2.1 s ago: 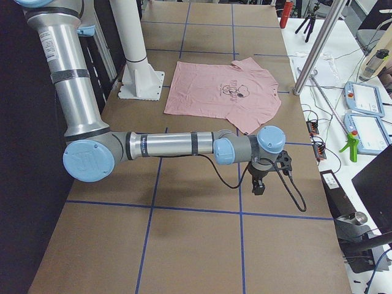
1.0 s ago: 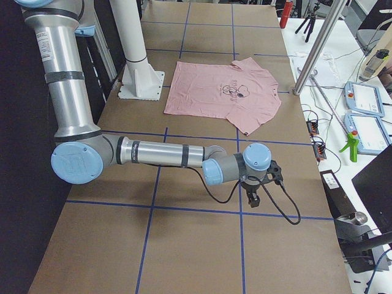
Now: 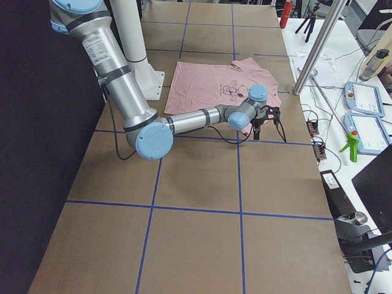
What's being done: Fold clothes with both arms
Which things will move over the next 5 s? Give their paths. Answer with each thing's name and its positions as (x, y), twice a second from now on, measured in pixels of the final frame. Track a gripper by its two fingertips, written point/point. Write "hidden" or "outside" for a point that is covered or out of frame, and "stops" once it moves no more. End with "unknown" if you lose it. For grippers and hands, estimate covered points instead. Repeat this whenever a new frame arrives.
robot's left gripper: outside outside outside outside outside outside outside outside outside/(228, 2) (236, 21)/(235, 25) (246, 45)/(246, 50)
robot's right gripper: (256, 126)/(256, 140) (255, 123)/(252, 134) (253, 127)/(251, 136) (252, 129)/(249, 138) (250, 131)/(249, 137) (249, 131)/(249, 131) (250, 116)/(250, 116) (255, 105)/(255, 106) (257, 102)/(255, 107) (249, 95)/(245, 108) (239, 96)/(235, 110)

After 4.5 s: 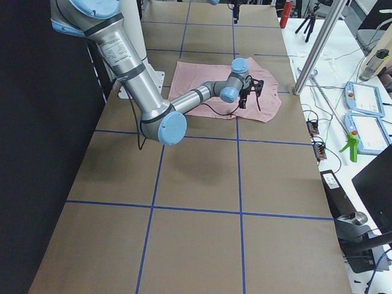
robot's left gripper: (237, 22)/(235, 26) (247, 45)/(246, 50) (252, 51)/(251, 56) (252, 54)/(251, 59) (251, 57)/(251, 62) (251, 60)/(251, 60) (252, 60)/(252, 60) (253, 70)/(253, 70) (255, 73)/(255, 73) (257, 74)/(257, 74) (254, 71)/(254, 74)
robot's right gripper: (248, 95)/(244, 108) (239, 96)/(235, 110) (238, 97)/(234, 111) (238, 99)/(234, 112) (238, 100)/(234, 114) stops

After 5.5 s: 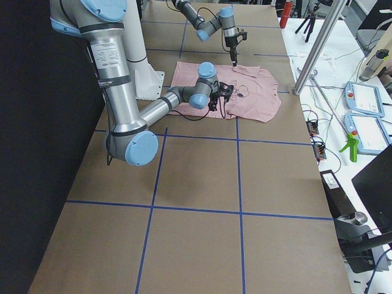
robot's left gripper: (235, 64)/(234, 67) (223, 58)/(224, 60) (223, 58)/(224, 60) (222, 58)/(224, 60) (222, 59)/(224, 60) (222, 59)/(224, 60) (222, 59)/(224, 60) (211, 61)/(214, 63) (192, 61)/(195, 65) (181, 61)/(185, 66) (176, 62)/(179, 67)
robot's right gripper: (221, 97)/(215, 110) (191, 98)/(184, 109) (176, 102)/(168, 111) (172, 105)/(164, 113) (169, 107)/(162, 114) (168, 109)/(162, 115) (164, 112)/(164, 113) (163, 111)/(163, 111) (164, 110)/(164, 110) stops

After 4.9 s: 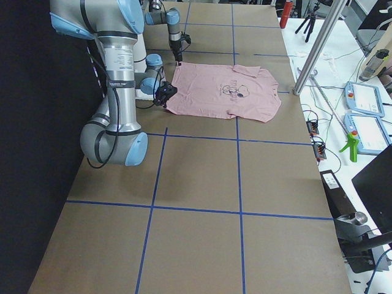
pink T-shirt: (224, 92) (224, 92) (223, 91) (221, 90) (224, 90) (231, 90) (236, 91) (239, 90) (242, 90) stops
robot's left gripper: (177, 62)/(180, 67) (176, 64)/(178, 66) (176, 64)/(176, 64) (171, 61)/(171, 61) (171, 58)/(171, 58) (202, 60)/(202, 60) (232, 64)/(232, 64) (247, 57)/(247, 57) (254, 59)/(254, 59) (256, 62)/(256, 62) (256, 62)/(256, 62)
robot's right gripper: (165, 108)/(165, 108) (165, 108)/(165, 108) (166, 108)/(166, 108) (164, 109)/(164, 109) (169, 107)/(169, 107) (202, 104)/(202, 104) (236, 106)/(236, 106) (252, 107)/(252, 107) (261, 110)/(261, 110) (262, 114)/(262, 114) (264, 113)/(264, 113)

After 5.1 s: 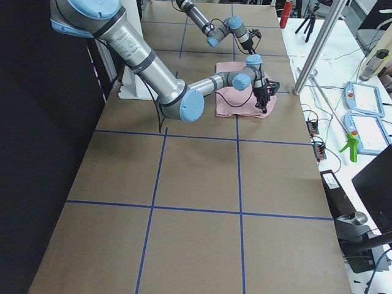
pink T-shirt: (245, 90) (245, 90) (245, 90) (245, 90) (245, 90) (245, 90) (244, 90) (241, 92) (238, 93) (215, 100) (202, 104)
robot's left gripper: (256, 62)/(256, 62) (256, 62)/(256, 62) (257, 61)/(257, 62) (259, 58)/(260, 59) (259, 56)/(260, 57) (258, 56)/(260, 57) (259, 56)/(260, 56) (259, 55)/(260, 56) (259, 55)/(260, 56) (258, 53)/(259, 54) (242, 55)/(243, 55)
robot's right gripper: (265, 112)/(265, 112) (266, 113)/(266, 113) (265, 113)/(264, 114) (266, 107)/(264, 110) (236, 106)/(233, 111) (223, 110)/(218, 115) (221, 112)/(217, 117) (219, 114)/(217, 117) (211, 113)/(211, 114) (176, 111)/(175, 111) (144, 104)/(142, 106)

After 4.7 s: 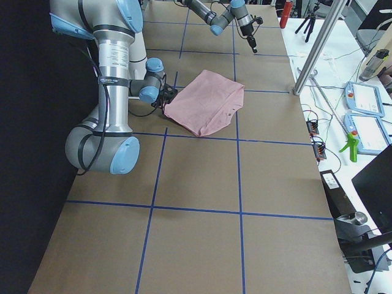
pink T-shirt: (206, 103) (201, 104) (195, 105) (190, 105) (190, 105) (190, 105) (197, 102) (204, 98) (211, 95) (217, 92) (224, 90)
robot's left gripper: (254, 54)/(255, 54) (233, 55)/(234, 55) (204, 64)/(206, 65) (197, 72)/(199, 74) (195, 73)/(196, 75) (194, 74)/(195, 75) (197, 73)/(197, 73) (211, 68)/(211, 68) (246, 67)/(246, 67) (256, 66)/(257, 67) (245, 56)/(247, 59)
robot's right gripper: (162, 108)/(162, 109) (143, 100)/(139, 104) (165, 88)/(156, 98) (179, 96)/(169, 107) (180, 97)/(171, 108) (180, 98)/(171, 109) (181, 97)/(171, 108) (181, 97)/(172, 108) (183, 95)/(174, 106) (187, 93)/(177, 104) (193, 90)/(184, 100)

